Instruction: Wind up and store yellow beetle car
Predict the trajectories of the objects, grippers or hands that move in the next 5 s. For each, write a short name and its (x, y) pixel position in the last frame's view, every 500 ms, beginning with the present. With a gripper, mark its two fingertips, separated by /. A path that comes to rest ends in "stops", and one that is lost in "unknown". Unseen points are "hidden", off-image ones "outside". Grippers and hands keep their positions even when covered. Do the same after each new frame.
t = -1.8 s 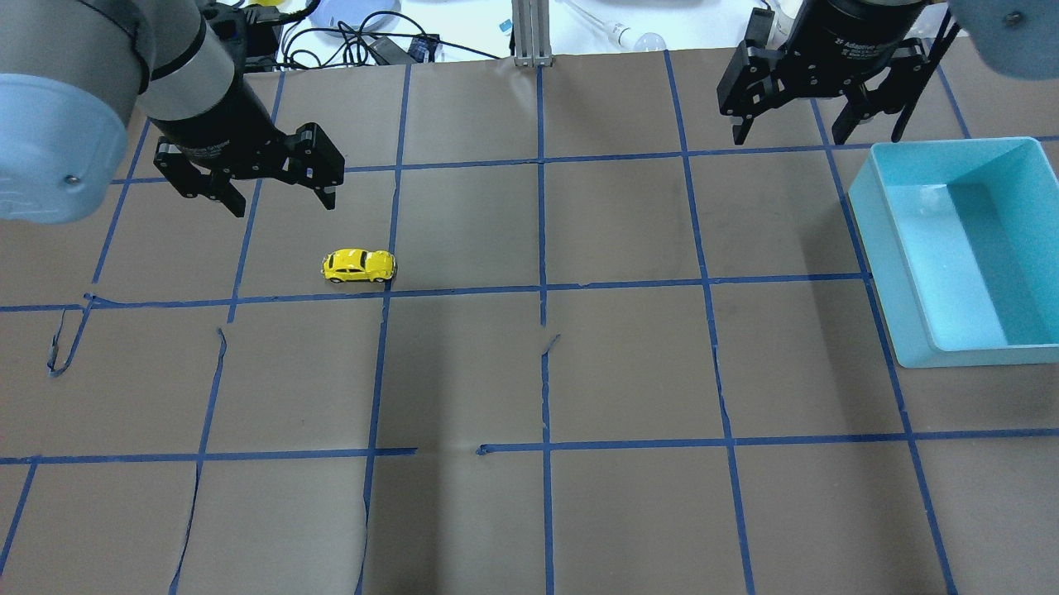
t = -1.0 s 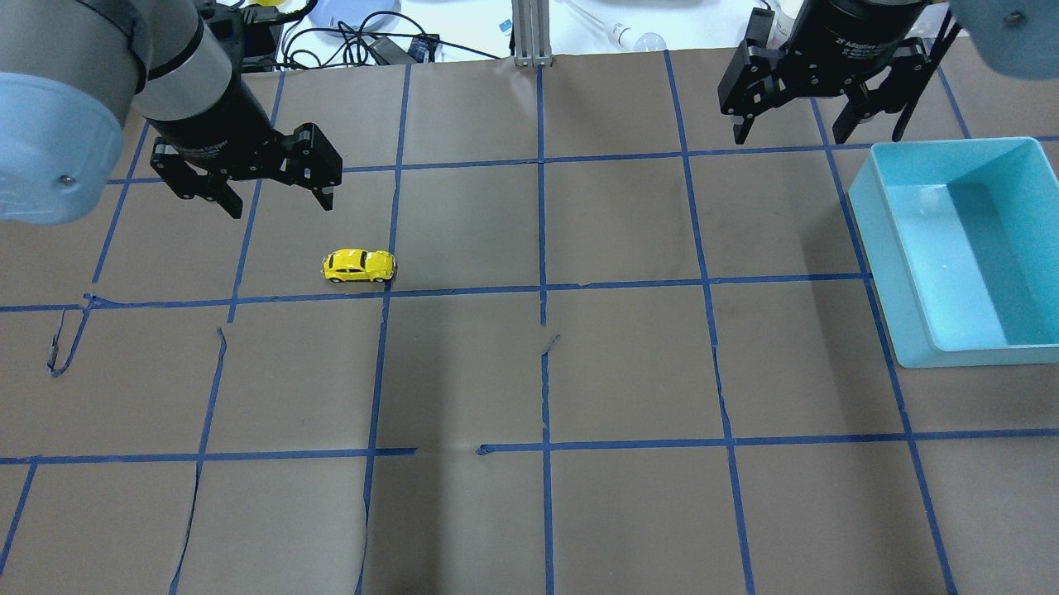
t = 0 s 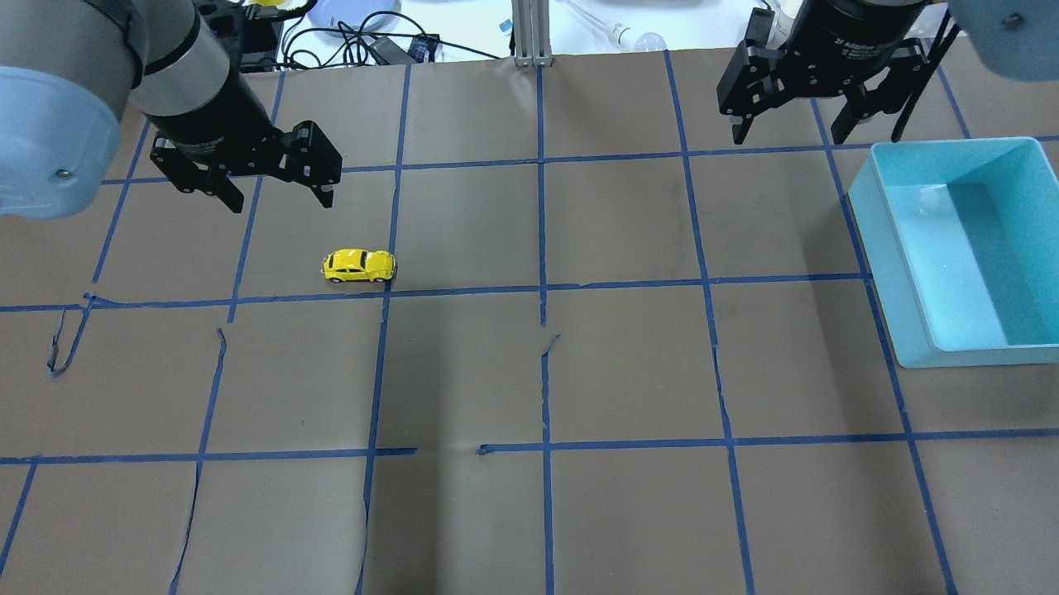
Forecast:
robot's left gripper: (245, 207)/(327, 200) (244, 204)/(326, 199) (245, 203)/(327, 198) (244, 202)/(326, 196) (244, 202)/(326, 196) (244, 201)/(326, 195) (253, 198)/(332, 197) (275, 182)/(346, 190) (302, 184)/(357, 211) (331, 190)/(361, 233) (354, 206)/(362, 256)

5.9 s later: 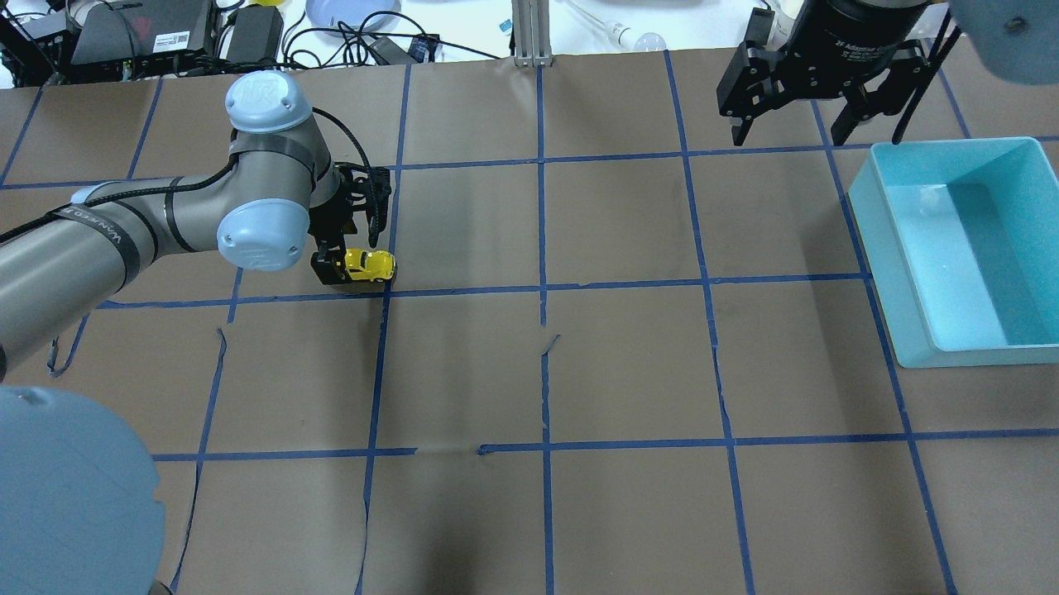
yellow beetle toy car: (359, 266) (359, 266) (359, 266) (356, 265) (330, 264) (280, 267) (266, 270) (315, 268) (509, 253) (720, 235) (758, 229)
robot's left gripper: (350, 236)/(345, 281) (358, 238)/(354, 279) (361, 244)/(357, 281) (354, 252)/(352, 274) (325, 252)/(323, 274) (280, 253)/(277, 275) (244, 260)/(239, 283) (238, 245)/(230, 286) (253, 229)/(246, 272) (285, 213)/(288, 256) (292, 201)/(315, 241)

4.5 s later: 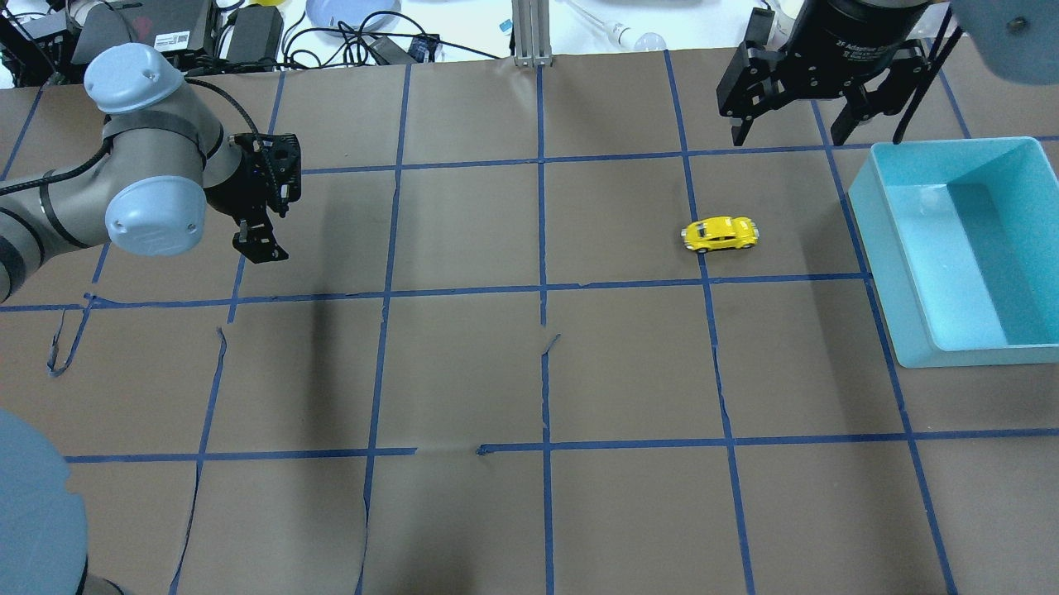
yellow beetle toy car: (720, 235) (758, 229) (795, 224) (812, 221) (812, 221) (812, 221) (812, 221) (812, 221) (812, 221) (811, 215) (833, 183)
robot's left gripper: (285, 213)/(288, 256) (292, 201)/(315, 241) (287, 183)/(326, 217) (270, 179)/(330, 200) (262, 191)/(339, 198) (255, 192)/(335, 188) (253, 196)/(334, 187) (256, 203)/(337, 189) (256, 200)/(337, 186) stops
robot's right gripper: (740, 139)/(831, 139) (740, 141)/(831, 140) (753, 132)/(846, 130) (779, 134)/(867, 126) (790, 150)/(856, 125) (784, 197)/(826, 159) (766, 232)/(791, 188) (808, 233)/(807, 183) (822, 236)/(817, 189) (819, 222)/(816, 199) (835, 186)/(832, 162)

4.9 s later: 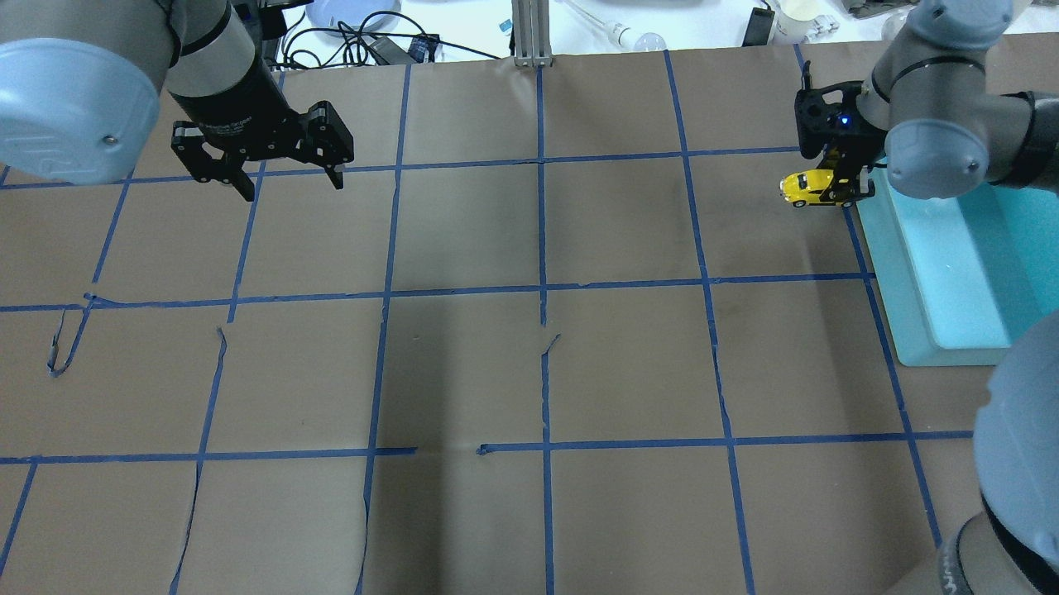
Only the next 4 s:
yellow beetle toy car: (819, 188) (896, 157) (935, 201) (970, 253) (964, 263) (959, 273) (955, 281) stops
robot's right gripper: (828, 196)/(825, 172) (897, 160)/(893, 133) (992, 207)/(986, 181) (988, 260)/(982, 234) (974, 277)/(968, 251) (992, 269)/(985, 214) (1011, 208)/(1014, 149) (921, 177)/(954, 118) (761, 184)/(835, 149)

